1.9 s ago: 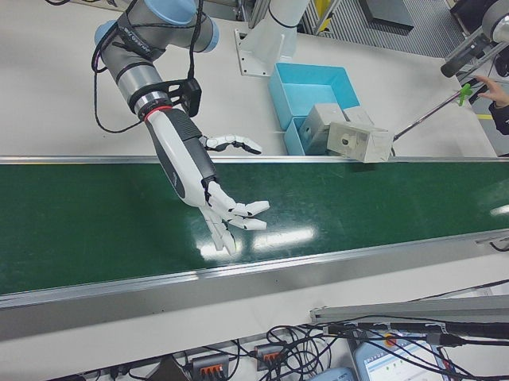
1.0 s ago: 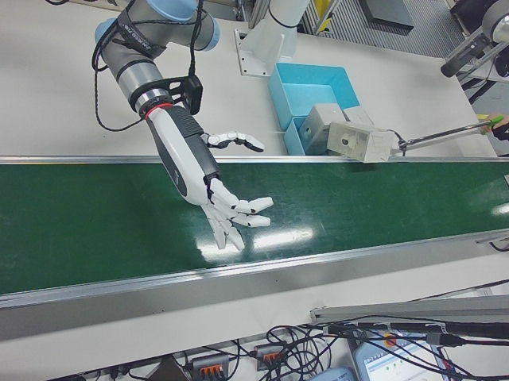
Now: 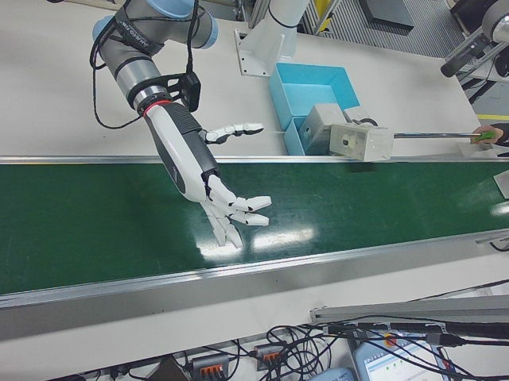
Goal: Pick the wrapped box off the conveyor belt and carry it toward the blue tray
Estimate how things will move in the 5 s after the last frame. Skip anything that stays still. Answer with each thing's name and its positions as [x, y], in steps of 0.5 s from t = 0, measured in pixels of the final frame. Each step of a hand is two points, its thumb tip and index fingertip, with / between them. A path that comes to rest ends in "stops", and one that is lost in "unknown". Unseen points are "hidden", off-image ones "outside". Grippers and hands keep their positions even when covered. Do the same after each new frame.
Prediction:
large wrapped box: [503, 183] [501, 183] [498, 182] [496, 181] [494, 181] [492, 180] [489, 179] [485, 178] [480, 178] [475, 178] [469, 178]
blue plastic tray: [316, 96] [316, 96] [316, 96] [316, 96] [316, 96] [316, 96] [316, 96] [316, 96] [316, 98] [319, 111] [323, 123]
blue plastic tray: [332, 145] [332, 145] [332, 145] [332, 145] [342, 145] [368, 145] [396, 144] [429, 140] [457, 136] stops
wrapped box with holes: [361, 141] [362, 143] [352, 143] [340, 143] [343, 143] [372, 143] [403, 142] [441, 138] [472, 136] stops
grey wrapped box: [322, 128] [323, 128] [322, 127] [322, 126] [331, 125] [358, 125] [386, 125] [424, 121] [455, 118] stops
small wrapped box: [357, 121] [364, 122] [363, 122] [360, 122] [368, 121] [393, 120] [419, 119] [450, 112] [476, 107] stops
reacher tool with green handle: [425, 136] [442, 128] [447, 119] [448, 109] [453, 106] [463, 114] [470, 116] [463, 91] [454, 71] [435, 84] [416, 97]
white five-fingered robot hand: [263, 127]/[270, 200] [262, 122]/[268, 202] [261, 122]/[267, 202] [260, 124]/[265, 201] [259, 125]/[264, 200] [260, 125]/[265, 200] [261, 126]/[267, 199] [265, 134]/[274, 195] [268, 142]/[280, 192] [270, 146]/[281, 191] [272, 151]/[282, 190]
human hand: [480, 141]/[472, 133] [501, 133]/[498, 122] [502, 130]/[500, 119] [499, 127]/[495, 119] [496, 125]/[492, 118] outside outside outside outside outside [495, 106]/[495, 92]

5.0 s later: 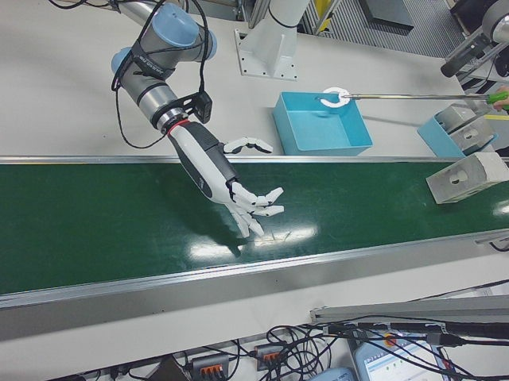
large wrapped box: [468, 178] [462, 178] [456, 178] [448, 178] [441, 179] [431, 179] [421, 179] [412, 179] [402, 179] [392, 179] [382, 179]
blue plastic tray: [323, 124] [326, 133] [329, 140] stops
blue plastic tray: [457, 136] [457, 136] [457, 136] [457, 136] [459, 135] [469, 131] [478, 128] [478, 122] [476, 115] [451, 110] [425, 105]
wrapped box with holes: [472, 136] [472, 136] [472, 136] [472, 136] [474, 136] [482, 140] [490, 144] [483, 145] [471, 147] [472, 149] [474, 151]
grey wrapped box: [455, 118] [455, 118] [455, 118] [455, 118] [458, 119] [473, 121] [489, 124] [481, 128] [467, 132] [468, 134] [469, 137]
small wrapped box: [476, 107] [476, 107] [476, 107] [476, 107] [477, 108] [488, 110] [499, 113] hidden hidden hidden [500, 155]
reacher tool with green handle: [415, 98] [421, 88] [423, 80] [410, 78] [399, 76] stops
white five-fingered robot hand: [272, 151]/[282, 190] [275, 160]/[286, 195] [281, 165]/[293, 198] [298, 154]/[314, 190] [313, 145]/[333, 183] [321, 145]/[339, 184] [328, 145]/[346, 184] [329, 144]/[345, 187] [328, 141]/[342, 191] [328, 147]/[343, 192] [327, 153]/[344, 194]
human hand: [495, 106]/[495, 92] outside outside outside [476, 93]/[470, 81] outside outside outside outside outside [467, 87]/[452, 81]

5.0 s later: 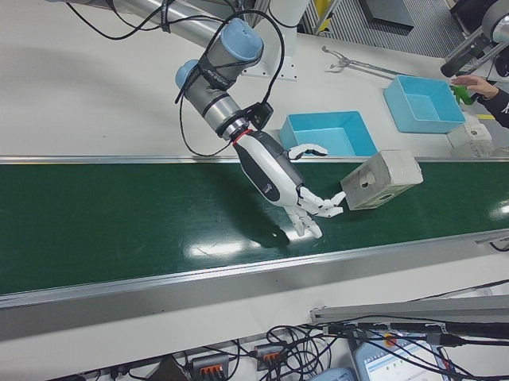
large wrapped box: [382, 179] [372, 180] [364, 180] [354, 180] [344, 179] [336, 177] [329, 173] [334, 160] [338, 148] [359, 123] [381, 100]
blue plastic tray: [424, 105] [424, 105] [424, 105] [424, 105] [411, 101] [389, 95] [369, 91] [357, 92] [345, 92] [334, 96] [327, 99]
reacher tool with green handle: [399, 75] [398, 73] [400, 74] [446, 74] [466, 77] [445, 85] [427, 92] [419, 97] [411, 102] [402, 105] [397, 106]
white five-fingered robot hand: [327, 153]/[344, 194] [327, 152]/[344, 193] [326, 152]/[343, 193] [326, 152]/[342, 193] [323, 152]/[342, 193] [320, 150]/[341, 194] [318, 147]/[342, 192] [322, 137]/[344, 179] [325, 126]/[346, 166] [351, 101]/[365, 135] [381, 78]/[385, 105]
human hand: [467, 87]/[452, 81] [459, 96]/[451, 85] [462, 97]/[457, 92] outside outside outside [496, 104]/[489, 108] [491, 108]/[485, 112] [487, 113]/[481, 116] [480, 114]/[474, 117] [475, 113]/[468, 116]

